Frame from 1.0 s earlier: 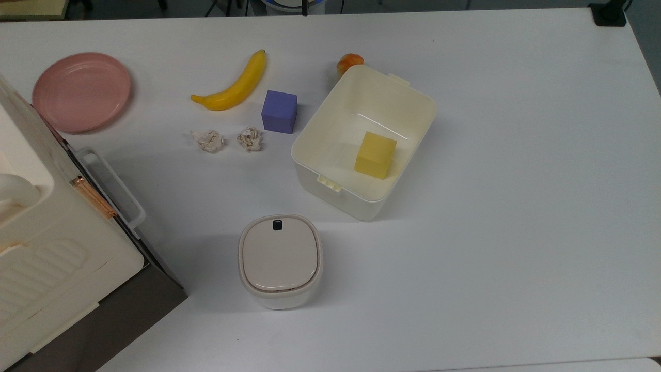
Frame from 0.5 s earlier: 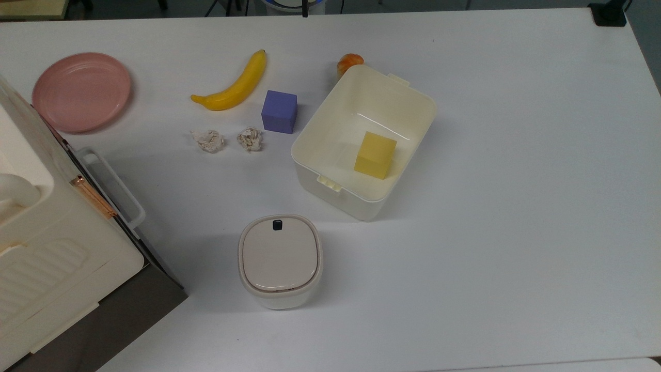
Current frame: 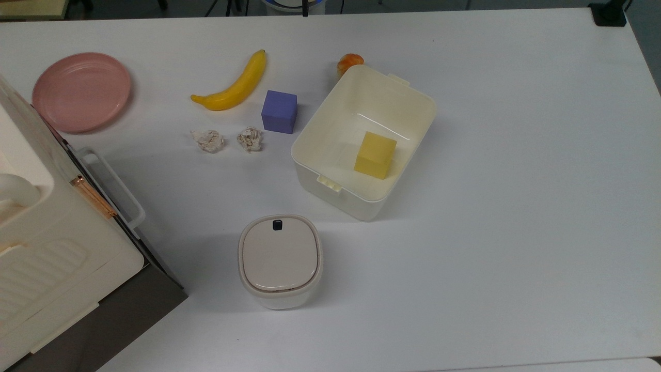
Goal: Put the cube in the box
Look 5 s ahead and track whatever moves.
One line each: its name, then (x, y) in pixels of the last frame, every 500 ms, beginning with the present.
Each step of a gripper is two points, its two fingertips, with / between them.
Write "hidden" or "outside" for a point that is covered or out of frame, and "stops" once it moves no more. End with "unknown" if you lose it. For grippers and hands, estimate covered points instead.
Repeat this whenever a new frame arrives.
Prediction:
gripper: (241, 5)/(301, 9) (244, 21)/(299, 7) (228, 55)/(260, 24) (241, 88)/(261, 52) (266, 104)/(285, 69) (272, 107)/(291, 72) (275, 123)/(293, 88) (272, 126)/(289, 91) (273, 128)/(287, 97) (275, 124)/(284, 104) (264, 121)/(278, 102)

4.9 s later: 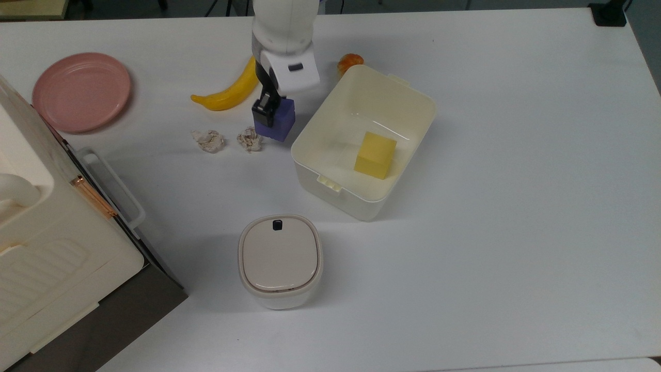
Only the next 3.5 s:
blue cube: (274, 119) (278, 95) (327, 91) (344, 141) (348, 172) (349, 178) stops
gripper: (268, 124)/(280, 105) (262, 93)/(283, 77) (316, 90)/(333, 72) (336, 100)/(358, 71) (330, 95)/(357, 63) (260, 22)/(315, 7) (238, 0)/(298, 5) outside/(292, 7)

